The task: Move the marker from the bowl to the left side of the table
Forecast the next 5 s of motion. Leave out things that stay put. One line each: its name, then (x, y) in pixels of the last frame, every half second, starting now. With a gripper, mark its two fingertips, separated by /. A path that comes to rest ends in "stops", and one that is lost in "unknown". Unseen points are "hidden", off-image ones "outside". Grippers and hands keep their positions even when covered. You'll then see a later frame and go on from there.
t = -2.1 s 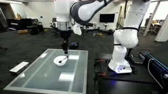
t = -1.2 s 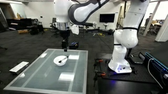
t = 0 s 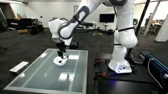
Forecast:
black and white marker: (64, 60) (64, 60) (64, 60) (63, 60) (63, 60) (63, 60) (63, 60) (63, 59) (62, 59) (63, 55) (60, 50)
gripper: (65, 53)/(63, 58) (65, 55)/(63, 60) (65, 57)/(64, 60) (66, 57)/(65, 60) (65, 57)/(64, 59) (64, 56)/(63, 59) (64, 57)/(63, 60) (64, 58)/(63, 60) (63, 58)/(63, 59) (63, 55)/(63, 56) (62, 48)/(62, 49)

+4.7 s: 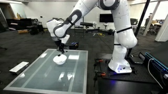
black and white marker: (63, 54) (59, 48) (51, 48) (46, 51) (45, 58) (45, 62) (46, 62) (48, 67) (51, 73) (53, 77) (54, 80)
gripper: (63, 53)/(63, 54) (60, 47)/(60, 47) (53, 46)/(52, 48) (47, 50)/(46, 51) (46, 57)/(45, 58) (46, 60)/(45, 62) (47, 61)/(46, 62) (49, 65)/(48, 66) (52, 71)/(51, 73) (54, 76)/(53, 78) (55, 77)/(53, 80)

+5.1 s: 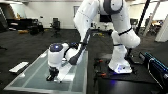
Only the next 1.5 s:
gripper: (56, 76)/(52, 80) (56, 70)/(48, 77) (55, 62)/(47, 68) (55, 58)/(47, 64)

